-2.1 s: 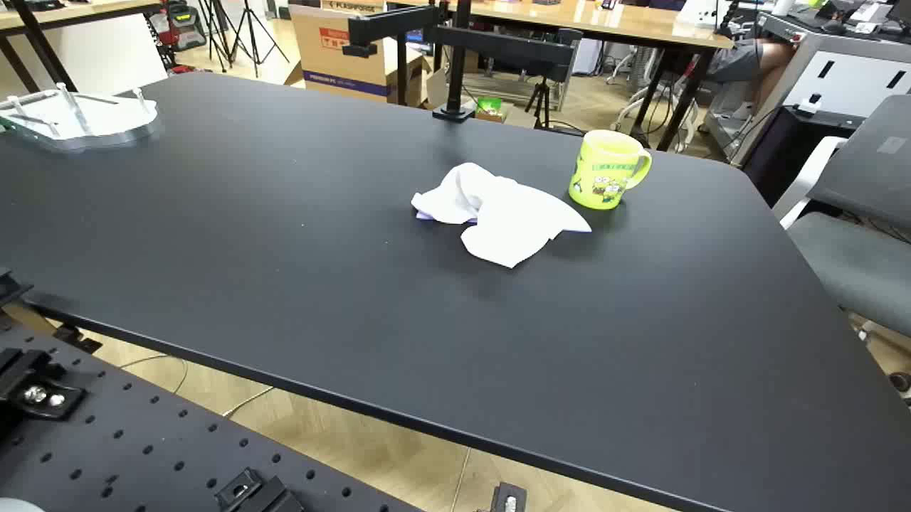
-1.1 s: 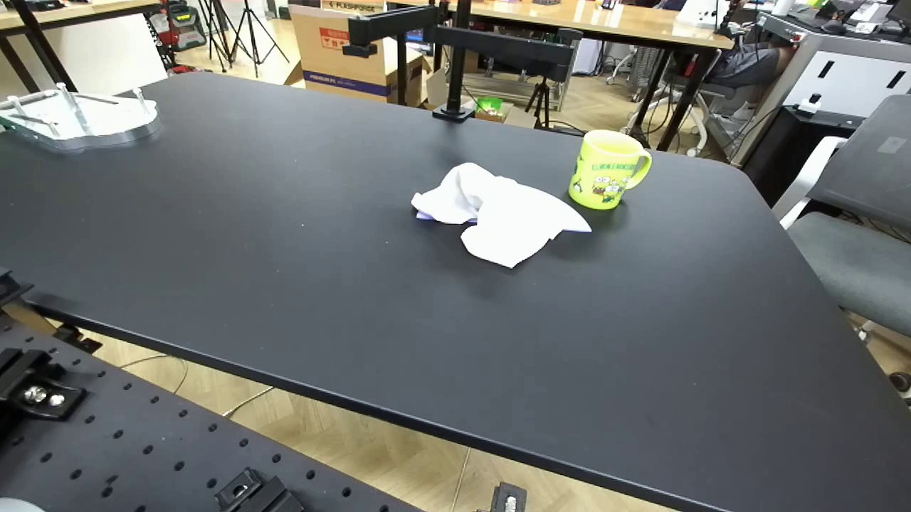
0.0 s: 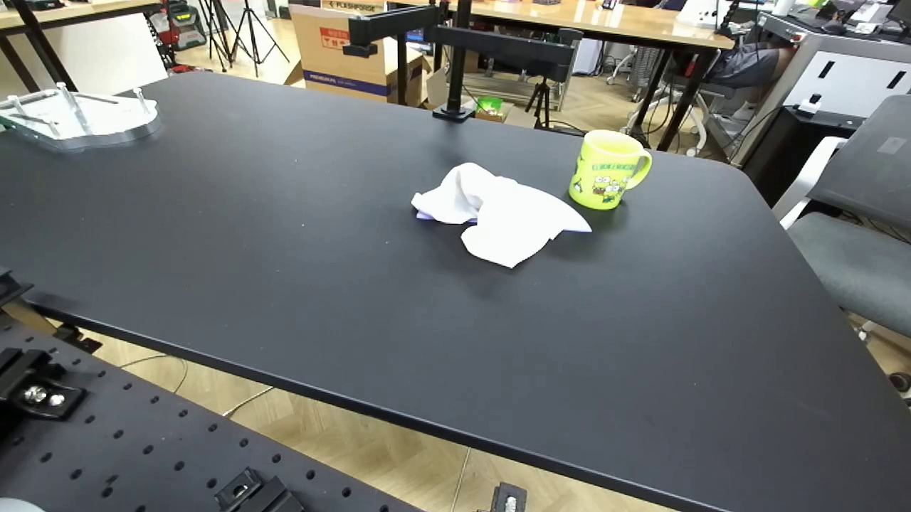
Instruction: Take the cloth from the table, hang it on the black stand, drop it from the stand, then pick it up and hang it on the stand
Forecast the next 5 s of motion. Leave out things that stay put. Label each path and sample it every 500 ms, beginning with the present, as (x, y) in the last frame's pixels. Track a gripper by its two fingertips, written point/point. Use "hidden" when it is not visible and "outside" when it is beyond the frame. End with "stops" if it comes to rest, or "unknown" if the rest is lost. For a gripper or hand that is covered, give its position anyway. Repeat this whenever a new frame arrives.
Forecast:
white cloth: (495, 212) (495, 212) (495, 212) (495, 212) (495, 212) (495, 212) (495, 212) (494, 213) (492, 215) (490, 213) (476, 190)
gripper: outside outside outside outside (557, 102)/(496, 69) (524, 133)/(470, 98) (540, 184)/(489, 146) (543, 212)/(495, 177) (529, 210)/(504, 192) (510, 198)/(509, 197) (497, 146)/(495, 146)

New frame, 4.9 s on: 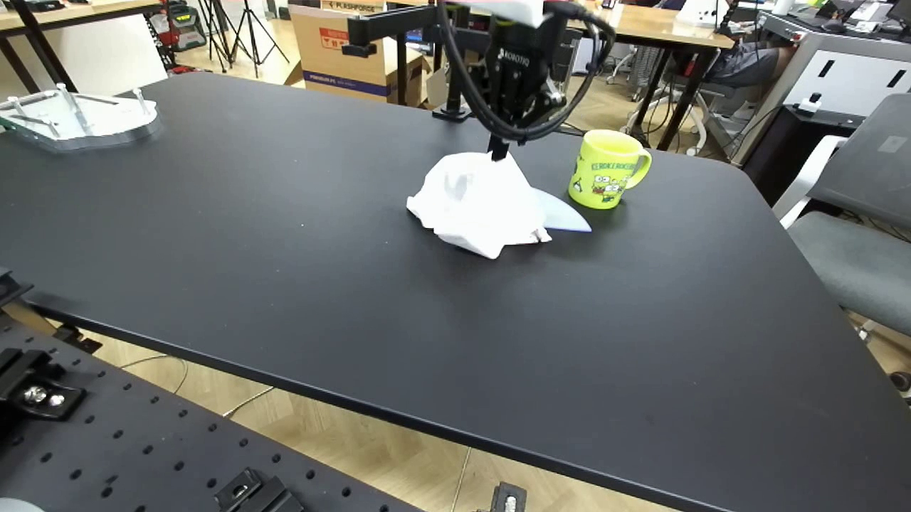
white cloth: (480, 202) (455, 115) (431, 29) (404, 3) (401, 9) (395, 26) (385, 42) (379, 44) (374, 48) (372, 68) (368, 102)
gripper: (498, 160)/(497, 159) outside outside outside outside outside outside outside outside outside outside

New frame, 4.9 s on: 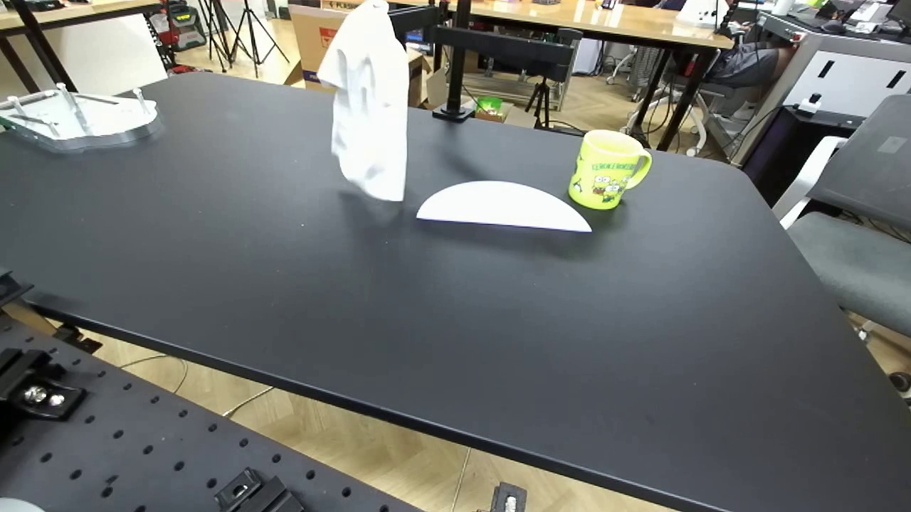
gripper: outside outside outside outside/(313, 0) outside outside/(330, 5) (412, 25)/(346, 31) (392, 39)/(365, 41) (368, 42)/(363, 42) (373, 30)/(327, 34) (386, 13)/(311, 21)

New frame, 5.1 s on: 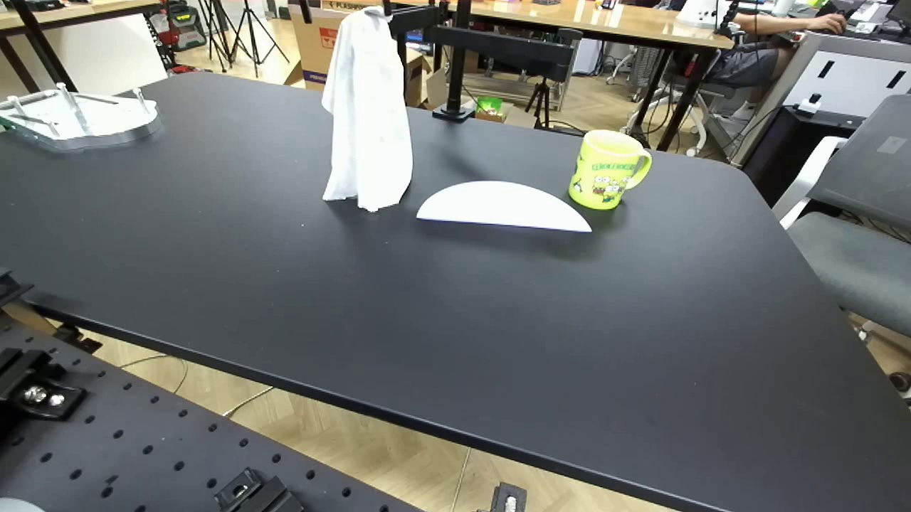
white cloth: (367, 112) (367, 112) (367, 112) (366, 111) (367, 111) (367, 111) (367, 111) (368, 112) (372, 116) (365, 101) (348, 91)
gripper: (385, 15)/(314, 22) (373, 28)/(341, 31) (372, 28)/(348, 31) (373, 23)/(349, 26) (364, 3)/(340, 9) outside outside (387, 18)/(353, 23) (367, 20)/(364, 21) (356, 14)/(354, 14) outside

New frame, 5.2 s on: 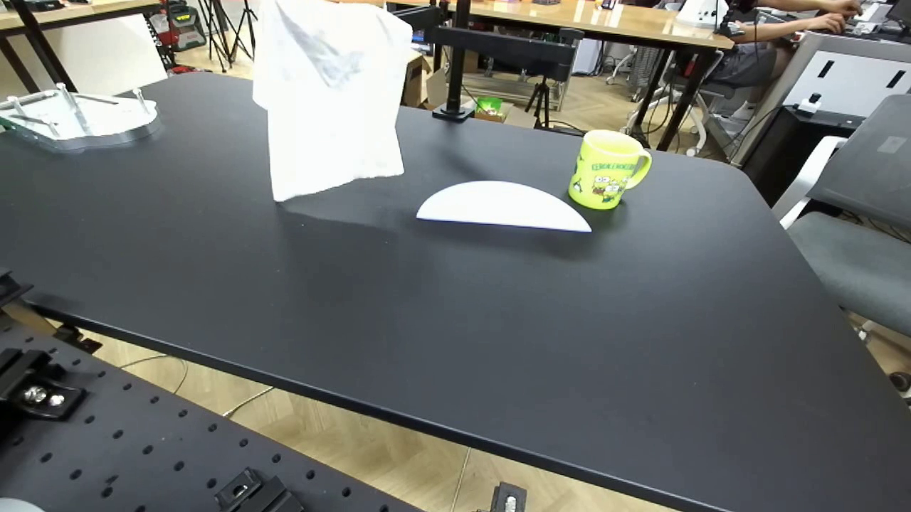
white cloth: (330, 92) (279, 144) (272, 171) (285, 181) (298, 192) stops
gripper: outside (247, 45)/(245, 45) (288, 93)/(287, 94) (316, 100)/(291, 105) (305, 63)/(249, 71) (300, 49)/(236, 55) (300, 49)/(236, 55) (279, 63)/(221, 72) (234, 122)/(182, 131) (231, 123)/(179, 134) (228, 149)/(171, 157)

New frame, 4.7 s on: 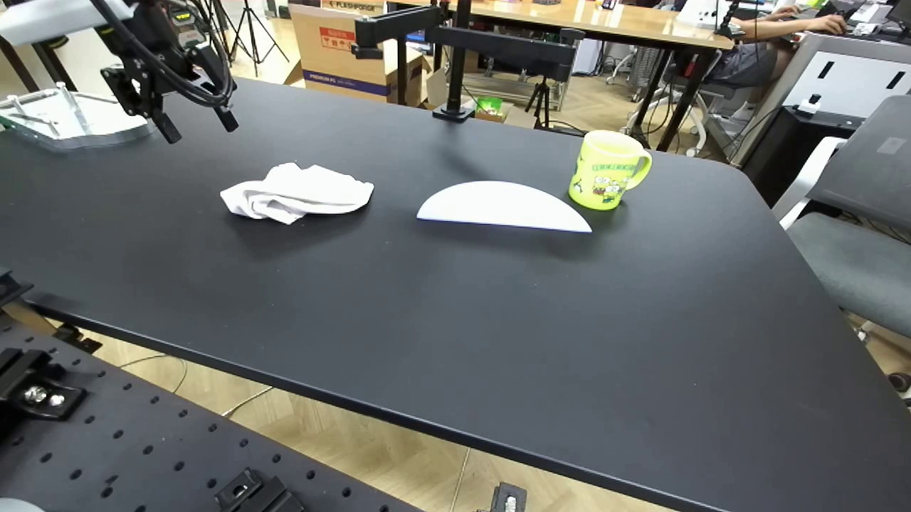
white cloth: (298, 192) (298, 192) (298, 192) (298, 192) (298, 192) (298, 192) (298, 193) (288, 187) (278, 179) (267, 159) (247, 80)
gripper: (230, 129)/(176, 139) (227, 157)/(169, 162) (239, 170)/(180, 167) (290, 149)/(230, 146) (312, 142)/(251, 141) (306, 166)/(248, 165) (296, 185)/(238, 186) (281, 198)/(248, 197) (263, 190)/(258, 190) (253, 152)/(248, 152) (239, 69)/(234, 71)

